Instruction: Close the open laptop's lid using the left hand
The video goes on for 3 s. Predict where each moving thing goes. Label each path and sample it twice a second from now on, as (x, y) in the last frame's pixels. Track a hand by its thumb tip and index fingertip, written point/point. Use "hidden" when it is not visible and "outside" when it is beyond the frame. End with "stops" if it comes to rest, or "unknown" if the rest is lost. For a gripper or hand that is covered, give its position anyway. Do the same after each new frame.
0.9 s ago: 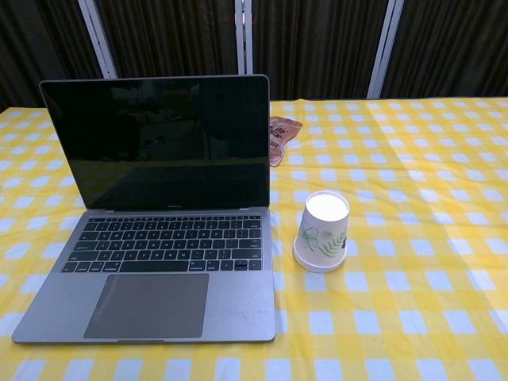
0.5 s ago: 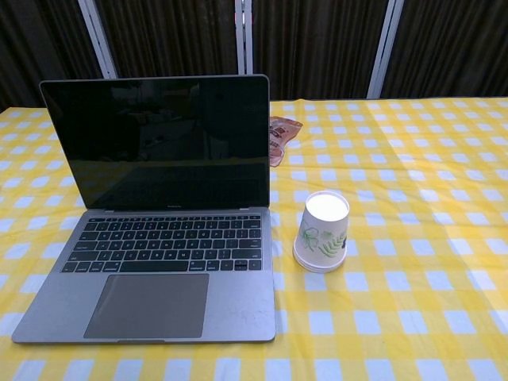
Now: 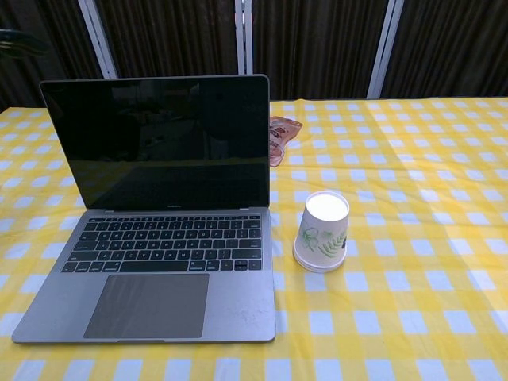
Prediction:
gray laptop: (155, 212) (155, 212) (150, 220) (147, 242) (149, 275) (151, 284) (153, 285)
left robot hand: (0, 64)/(48, 49) (83, 52)/(144, 44) (75, 70)/(146, 77) (54, 108)/(138, 122) (57, 181)/(142, 193) (87, 255)/(158, 261) (92, 226)/(158, 216)

